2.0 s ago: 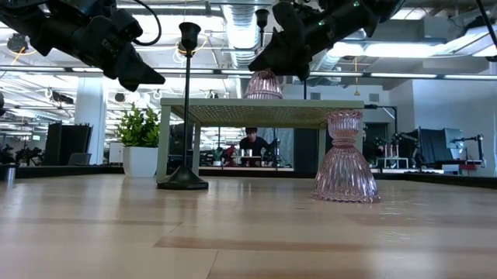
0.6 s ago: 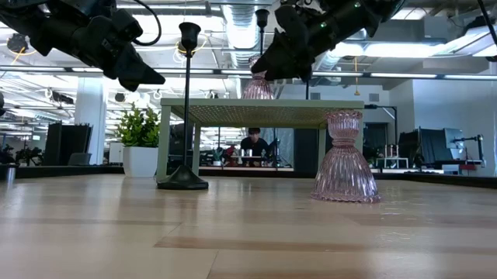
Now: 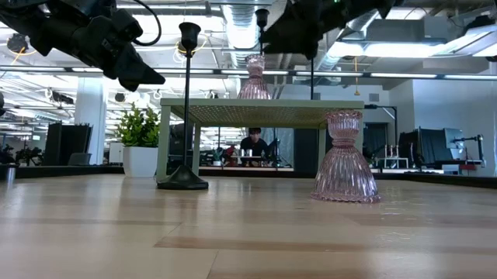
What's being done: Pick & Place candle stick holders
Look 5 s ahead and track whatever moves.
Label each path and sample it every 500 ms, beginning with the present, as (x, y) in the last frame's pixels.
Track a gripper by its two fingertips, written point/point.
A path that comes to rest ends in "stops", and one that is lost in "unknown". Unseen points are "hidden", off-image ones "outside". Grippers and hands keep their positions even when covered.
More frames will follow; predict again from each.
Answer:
robot's right gripper: (260, 40)/(264, 50) (276, 11)/(276, 21) (319, 64)/(319, 64) (318, 95)/(318, 95) (306, 94)/(306, 94) (303, 95)/(303, 95) (310, 88)/(310, 88) (337, 55)/(337, 55) (379, 54)/(379, 54) (362, 93)/(357, 95) (371, 116)/(358, 122)

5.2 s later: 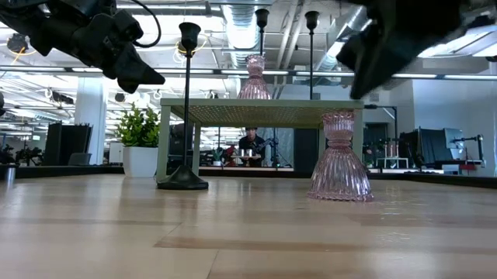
pink glass candle holder: (340, 156) (340, 156) (340, 155) (335, 128) (322, 61) (309, 71) (305, 69) (304, 69) (306, 79) (307, 88) (307, 88)
robot's right gripper: (367, 84)/(355, 94) (343, 118)/(333, 121) (345, 126)/(342, 127) (352, 93)/(351, 93) (327, 28)/(327, 28) (312, 52)/(312, 52) (308, 32)/(308, 32) (306, 49)/(306, 49) (309, 63)/(309, 63) (304, 76)/(304, 76) (307, 74)/(305, 73)

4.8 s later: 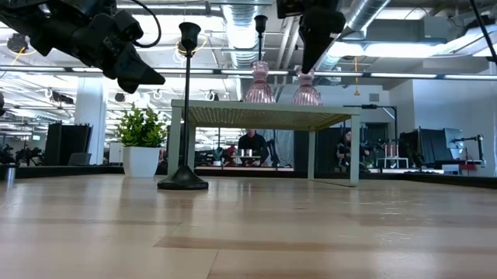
robot's right gripper: (305, 75)/(304, 74) (304, 49)/(302, 50) (349, 14)/(349, 14) (373, 34)/(373, 34) (381, 91)/(381, 91) (376, 124)/(376, 124) (367, 127)/(367, 127) (361, 145)/(361, 145) (350, 145)/(350, 145) (344, 144)/(344, 144) (346, 146)/(346, 146)

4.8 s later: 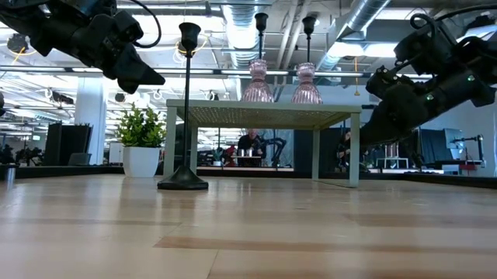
robot's left gripper: (163, 82)/(163, 82) (163, 82)/(163, 82) (163, 83)/(163, 82) (143, 56)/(143, 56) (159, 69)/(159, 69) (186, 70)/(184, 68) (185, 71)/(181, 65) (181, 80)/(177, 75) (188, 68)/(186, 63) (204, 77)/(204, 73) (200, 60)/(200, 59)
robot's right gripper: (345, 145)/(345, 145) (352, 156)/(352, 156) (373, 176)/(373, 176) (368, 139)/(368, 139) (377, 145)/(377, 145) (375, 146)/(375, 146) stops

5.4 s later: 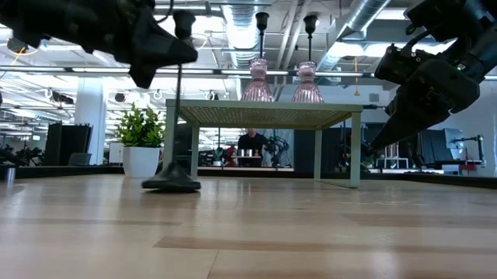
tall black candlestick holder: (177, 102) (193, 67) (208, 32) (217, 38) (222, 64) (223, 65) (223, 64) (220, 62) stops
robot's left gripper: (193, 58)/(193, 57) outside outside (230, 19)/(231, 19) (231, 44)/(231, 44) (232, 44)/(233, 43) (233, 52)/(235, 51) (227, 45)/(233, 42) (217, 36)/(224, 31) (200, 32)/(205, 25) (122, 19)/(119, 7)

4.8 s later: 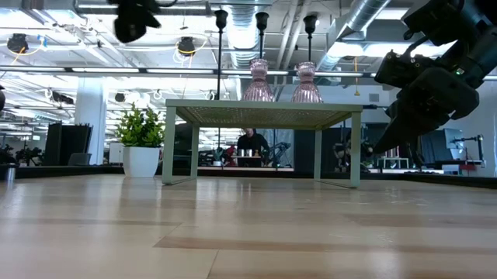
robot's left gripper: (160, 27)/(159, 15) (37, 25)/(34, 19) outside outside outside outside outside outside outside outside outside
robot's right gripper: (375, 151)/(375, 151) (370, 142)/(370, 142) (369, 140)/(369, 140) (368, 140)/(368, 140) (364, 137)/(364, 137) (358, 131)/(358, 131) stops

